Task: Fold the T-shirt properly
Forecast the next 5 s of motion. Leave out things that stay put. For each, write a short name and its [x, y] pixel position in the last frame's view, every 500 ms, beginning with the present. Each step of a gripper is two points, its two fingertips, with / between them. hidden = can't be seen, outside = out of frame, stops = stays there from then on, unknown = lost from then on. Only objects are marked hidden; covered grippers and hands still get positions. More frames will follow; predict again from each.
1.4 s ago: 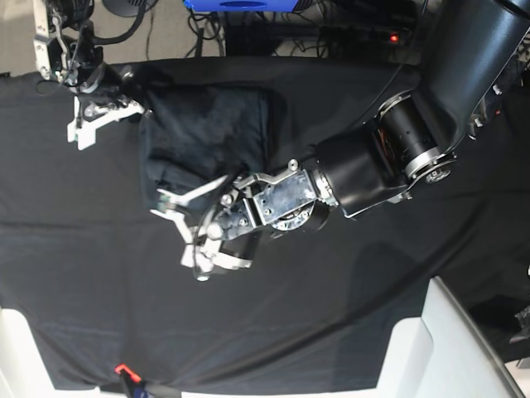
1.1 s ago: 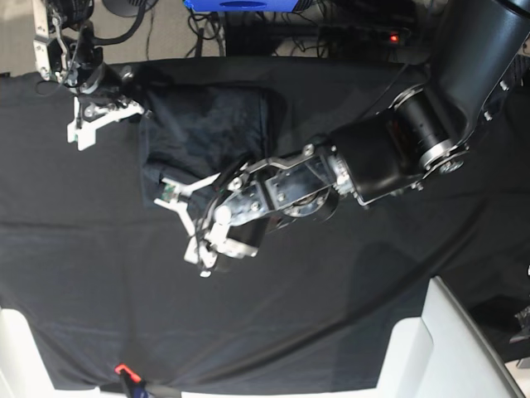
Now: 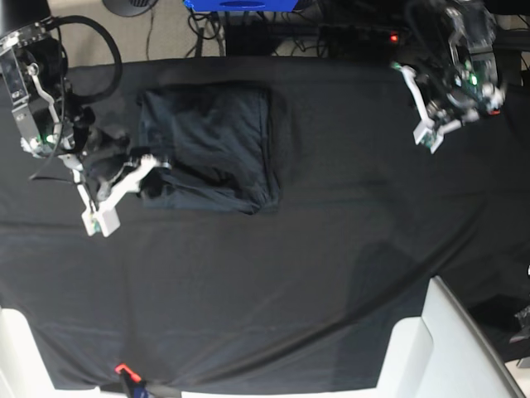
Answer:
robot's left gripper: [412, 102]/[412, 102] [403, 68]/[403, 68] [394, 61]/[394, 61] [394, 62]/[394, 62] [395, 64]/[395, 64] [395, 64]/[395, 64] [395, 64]/[394, 64] [385, 59]/[385, 59] stops
robot's right gripper: [158, 195]/[149, 195] [157, 196]/[134, 195] [168, 190]/[146, 189] [163, 192]/[152, 192] [159, 199]/[157, 199] [161, 219]/[160, 219] [165, 218]/[164, 218] [176, 229]/[175, 229] [162, 218]/[161, 218] [159, 216]/[158, 216] [170, 216]/[151, 214]

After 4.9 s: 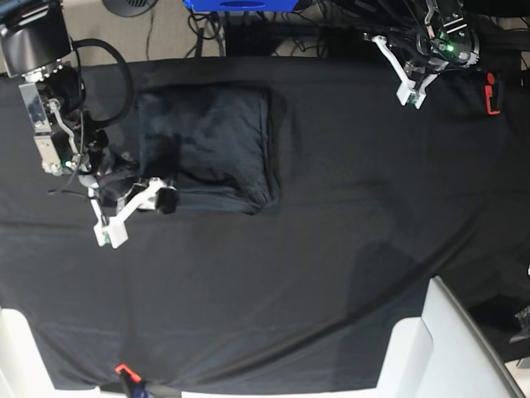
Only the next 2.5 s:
robot's left gripper: [385, 59]/[385, 59] [384, 59]/[384, 59] [344, 65]/[344, 65] outside outside outside
robot's right gripper: [171, 215]/[152, 213] [141, 234]/[121, 230] [83, 159]/[83, 159] [78, 41]/[78, 41] [152, 7]/[151, 7] outside

